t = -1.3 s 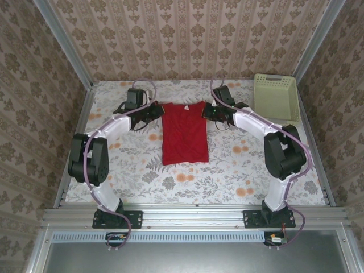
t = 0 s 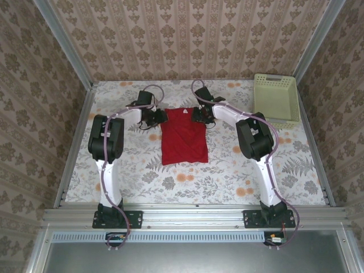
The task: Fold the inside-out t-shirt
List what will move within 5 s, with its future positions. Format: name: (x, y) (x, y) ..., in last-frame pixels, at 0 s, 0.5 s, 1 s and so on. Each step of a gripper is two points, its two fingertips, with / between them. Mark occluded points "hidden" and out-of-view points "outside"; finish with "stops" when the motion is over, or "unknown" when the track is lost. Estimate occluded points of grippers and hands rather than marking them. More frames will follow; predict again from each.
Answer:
red t-shirt: (184, 136) (187, 153) (181, 120) (187, 133) (191, 139) (190, 133) (191, 132) (190, 132) (190, 132) (189, 129) (188, 126)
robot's left gripper: (164, 122)/(167, 120) (168, 136)/(168, 136) (164, 108)/(164, 108) (165, 110)/(165, 110) (173, 139)/(173, 139) (169, 129)/(169, 129) (161, 130)/(168, 127) (163, 117)/(173, 113) (172, 120)/(173, 119) (166, 115)/(170, 113) (146, 119)/(157, 115)
robot's right gripper: (194, 120)/(200, 121) (196, 135)/(197, 135) (196, 111)/(197, 111) (199, 112)/(200, 112) (205, 135)/(206, 135) (205, 127)/(206, 127) (205, 126)/(214, 126) (203, 113)/(216, 115) (205, 119)/(206, 119) (202, 110)/(208, 110) (203, 110)/(221, 109)

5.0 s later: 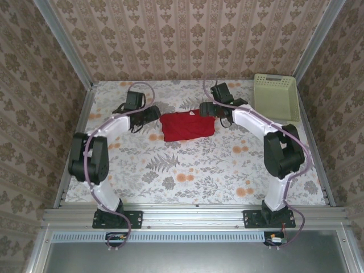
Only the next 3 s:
red t-shirt: (188, 126) (188, 125) (202, 111) (221, 97) (224, 96) stops
robot's left gripper: (146, 119)/(157, 114) (128, 138)/(145, 131) (115, 137)/(133, 129) (113, 139)/(132, 131) (112, 140)/(131, 132) (96, 136)/(117, 128) (105, 137)/(126, 134)
robot's right gripper: (204, 110)/(221, 110) (182, 130)/(201, 126) (200, 116)/(218, 114) (216, 100)/(233, 101) (216, 103)/(234, 102) (223, 115)/(245, 111) (242, 134)/(262, 131)

